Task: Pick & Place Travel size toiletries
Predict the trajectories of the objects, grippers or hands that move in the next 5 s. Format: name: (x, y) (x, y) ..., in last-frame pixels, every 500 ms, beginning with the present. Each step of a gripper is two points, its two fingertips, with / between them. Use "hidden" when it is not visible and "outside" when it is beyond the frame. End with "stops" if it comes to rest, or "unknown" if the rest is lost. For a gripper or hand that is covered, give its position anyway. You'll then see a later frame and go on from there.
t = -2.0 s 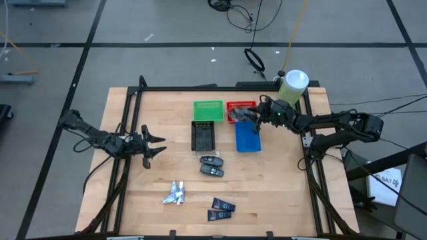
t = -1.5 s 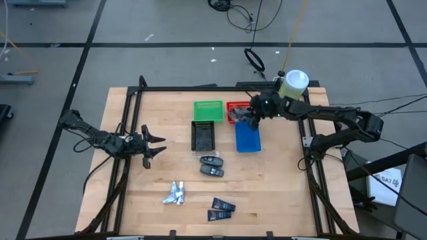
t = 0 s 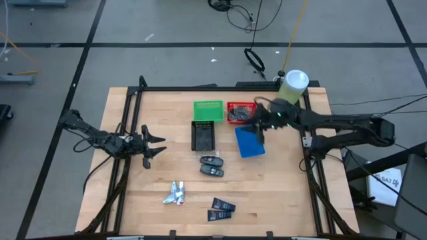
robot's left gripper: (166, 140)/(167, 147) (166, 140)/(167, 147) (166, 140)/(167, 147) (166, 139)/(167, 146) (166, 139)/(166, 146) (165, 138)/(166, 145) (170, 140)/(171, 147) (197, 160)/(196, 168) (215, 171)/(214, 178) (213, 168)/(212, 178) (207, 166)/(205, 177)
robot's right gripper: (241, 127)/(241, 123) (254, 151)/(253, 148) (265, 154)/(264, 152) (273, 157)/(273, 156) (275, 160)/(275, 160) (274, 159)/(274, 159) (272, 155)/(272, 155) (271, 151)/(271, 151) stops

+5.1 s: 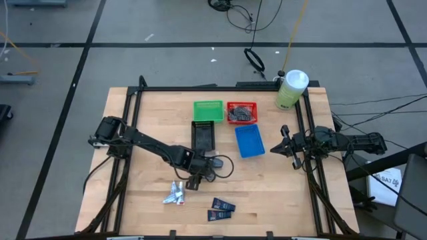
small gray toiletry bottle: (206, 173) (206, 173) (207, 174) (206, 175) (208, 166) (210, 154) (214, 139) (206, 109) (198, 97) (204, 99) (206, 106)
robot's left gripper: (205, 166)/(203, 177) (205, 168)/(203, 178) (204, 171)/(203, 180) (204, 171)/(203, 180) (208, 164)/(207, 173) (211, 148)/(210, 158) (215, 134)/(215, 143) (208, 105)/(210, 113) (197, 95)/(200, 102) (202, 96)/(206, 103) (205, 109)/(208, 116)

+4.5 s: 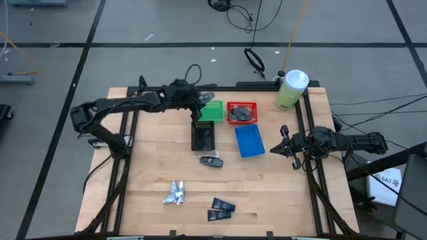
small gray toiletry bottle: (204, 99) (206, 106) (208, 111) stops
robot's left gripper: (202, 96)/(206, 103) (205, 109)/(208, 116) (207, 108)/(210, 115) (206, 107)/(210, 114) (207, 104)/(211, 115) (221, 117)/(222, 130) (219, 151)/(217, 164) (216, 156)/(215, 169) (214, 158)/(214, 171) (212, 155)/(212, 167) (214, 162)/(213, 174)

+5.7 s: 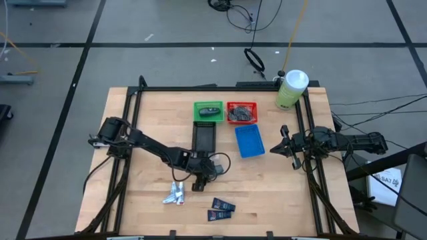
small gray toiletry bottle: (211, 168) (211, 168) (211, 168) (211, 168) (210, 167) (210, 167) (210, 167) (212, 167) (210, 153) (205, 121) (200, 97)
robot's left gripper: (212, 168)/(211, 181) (212, 167)/(212, 180) (214, 164)/(217, 177) (214, 163)/(218, 175) (212, 163)/(216, 174) (212, 163)/(215, 174) (213, 167)/(215, 175) (216, 166)/(217, 174) (214, 151)/(215, 160) (208, 117)/(211, 126) (201, 90)/(205, 98)

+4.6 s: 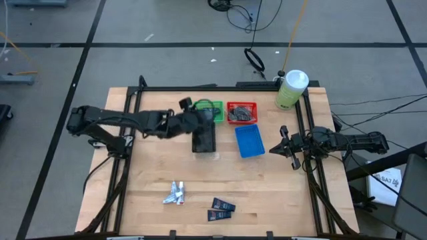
small gray toiletry bottle: (204, 114) (199, 93) hidden hidden hidden hidden (209, 117) stops
robot's left gripper: (207, 110)/(210, 119) (200, 88)/(204, 96) (205, 96)/(208, 103) (208, 104)/(210, 112) (212, 110)/(213, 117) (212, 108)/(214, 118) (211, 101)/(214, 114) (204, 107)/(207, 121) (189, 141)/(191, 155) (179, 165)/(181, 180) (174, 188)/(178, 202)

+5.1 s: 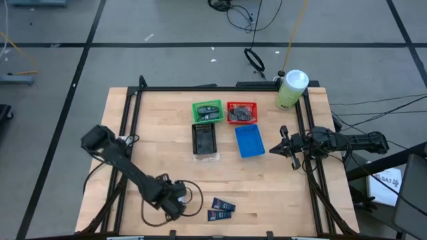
small light blue toothpaste tube: hidden hidden hidden hidden hidden hidden (189, 161) (202, 139) (204, 127) (204, 127) hidden
robot's left gripper: (171, 191)/(175, 205) (168, 192)/(173, 205) (169, 194)/(171, 202) (170, 197)/(171, 199) (172, 196)/(173, 197) (180, 185)/(180, 186) (191, 162)/(191, 163) (205, 139)/(206, 140) (205, 129)/(205, 130) (206, 132)/(207, 133) (204, 137)/(206, 139)

